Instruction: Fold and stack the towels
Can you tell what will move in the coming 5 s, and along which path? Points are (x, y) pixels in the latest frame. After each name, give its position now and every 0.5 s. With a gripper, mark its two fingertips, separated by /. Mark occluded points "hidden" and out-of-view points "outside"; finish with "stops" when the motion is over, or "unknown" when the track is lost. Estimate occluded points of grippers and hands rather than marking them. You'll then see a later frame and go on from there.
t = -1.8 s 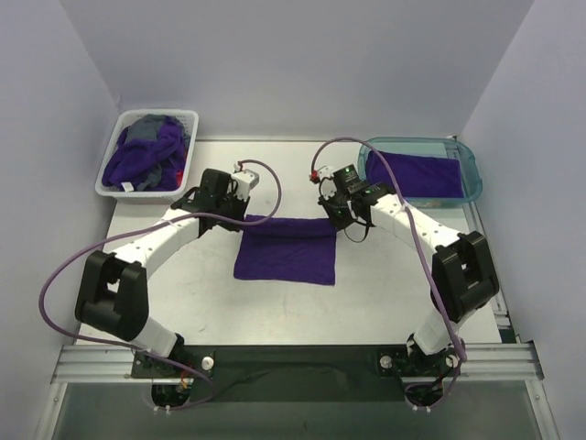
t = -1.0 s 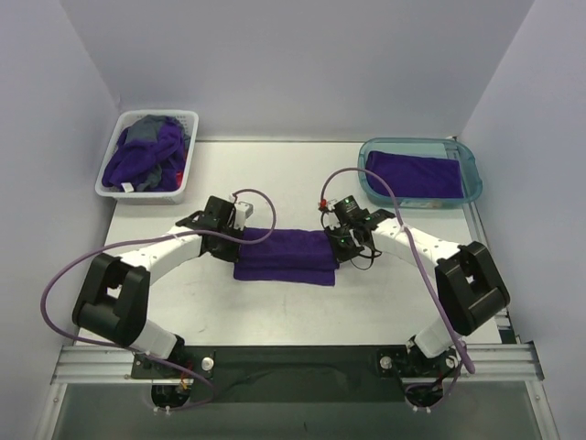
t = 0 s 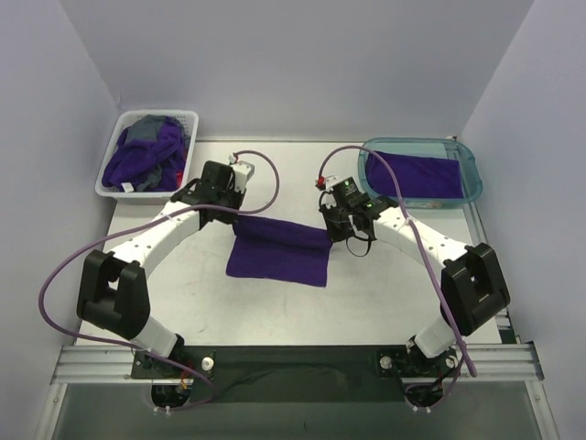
robot's left gripper: (235, 216)/(235, 216) (231, 247)/(231, 247) (229, 252)/(237, 255) (228, 242)/(245, 245) (220, 268)/(240, 263) (223, 268)/(239, 260) (229, 268)/(238, 263) (231, 262)/(238, 259) (233, 265)/(236, 263) (234, 264)/(235, 263) (232, 253)/(234, 252)
robot's right gripper: (329, 236)/(329, 236) (329, 255)/(329, 255) (324, 269)/(327, 267) (317, 255)/(325, 252) (313, 270)/(325, 270) (311, 268)/(322, 269) (310, 267)/(322, 268) (311, 266)/(323, 267) (320, 273)/(329, 275) (324, 276)/(325, 276) (326, 273)/(326, 273)

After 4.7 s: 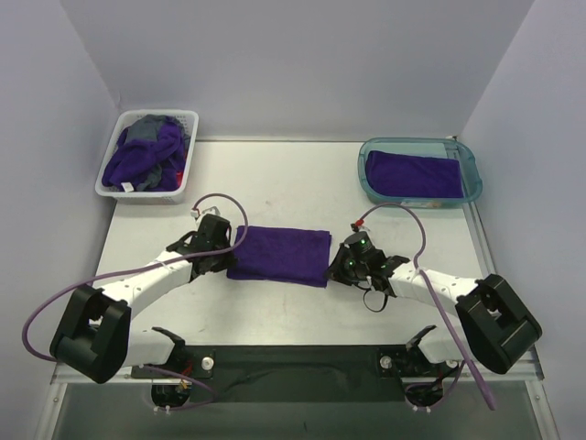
purple towel: (280, 256) (279, 257) (278, 259) (277, 259) (276, 259) (284, 254) (284, 253) (284, 253) (287, 252) (294, 253) (295, 254)
robot's left gripper: (233, 261)/(235, 261) (230, 250)/(232, 250) (224, 274)/(231, 271) (226, 242)/(248, 234) (248, 237)/(265, 229) (248, 236)/(260, 226) (248, 230)/(260, 220) (252, 257)/(261, 253) (239, 281)/(245, 277) (232, 268)/(245, 261) (256, 269)/(269, 266)
robot's right gripper: (325, 276)/(325, 276) (325, 273)/(325, 273) (324, 284)/(326, 284) (301, 248)/(319, 250) (283, 230)/(300, 234) (311, 217)/(324, 224) (318, 206)/(332, 212) (302, 255)/(313, 257) (328, 263)/(335, 269) (331, 255)/(343, 261) (352, 255)/(370, 257)

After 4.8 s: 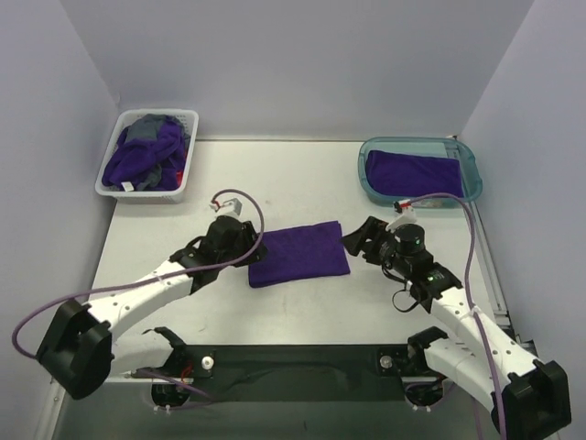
purple towel: (298, 253) (291, 255) (285, 257) (278, 258) (279, 259) (279, 259) (280, 259) (281, 259) (281, 259) (293, 254) (313, 211)
robot's left gripper: (253, 253)/(267, 249) (251, 269)/(264, 268) (227, 271)/(252, 270) (300, 257)/(327, 268) (314, 270)/(334, 283) (322, 274)/(323, 275) (312, 273)/(313, 274) (318, 269)/(319, 269) (320, 268)/(321, 268) (314, 261)/(337, 271) (220, 231)/(250, 228)
robot's right gripper: (342, 241)/(358, 243) (356, 262)/(376, 263) (356, 263)/(383, 265) (374, 265)/(403, 273) (378, 270)/(407, 280) (373, 274)/(400, 283) (349, 266)/(368, 282) (319, 247)/(333, 266) (306, 249)/(316, 263) (320, 261)/(321, 261) (325, 201)/(325, 202)

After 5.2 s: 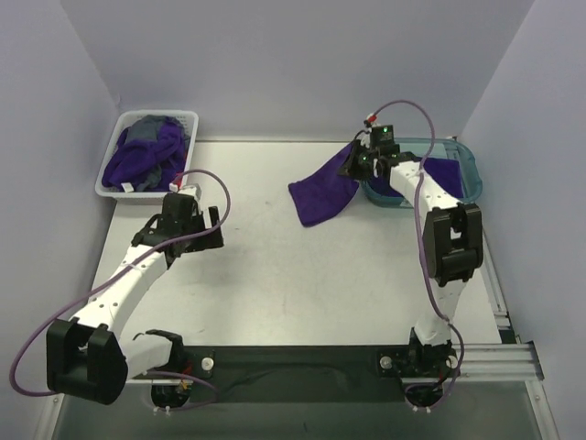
purple towel: (325, 189) (357, 182) (390, 175) (412, 171) stops
robot's left gripper: (192, 243)/(223, 238) (189, 254)/(219, 250) (189, 260)/(219, 256) (190, 262)/(219, 258) (190, 263)/(219, 259) (190, 263)/(220, 259) (191, 263)/(221, 259) (193, 265)/(222, 262) stops
robot's right gripper: (339, 172)/(339, 172) (393, 146)/(393, 146) (421, 159)/(422, 159) (430, 154)/(431, 154) (437, 157)/(459, 159) (425, 163)/(437, 166) (445, 167)/(453, 169) (447, 161)/(454, 164) (445, 164)/(450, 167) (451, 163)/(451, 163) (453, 154)/(465, 155)

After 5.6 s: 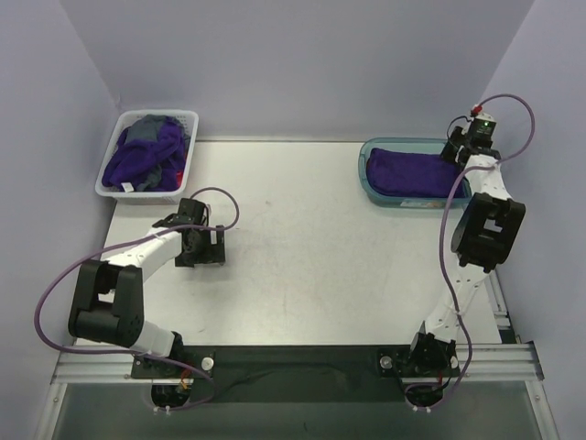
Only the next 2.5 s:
robot's left gripper: (193, 266)/(223, 262) (193, 263)/(223, 260) (192, 252)/(221, 248) (151, 222)/(187, 215) (144, 256)/(179, 245) (148, 256)/(182, 246)
robot's right gripper: (443, 155)/(448, 157) (451, 176)/(455, 179) (440, 153)/(464, 164) (460, 197)/(498, 215) (442, 252)/(481, 265) (437, 253)/(476, 264)

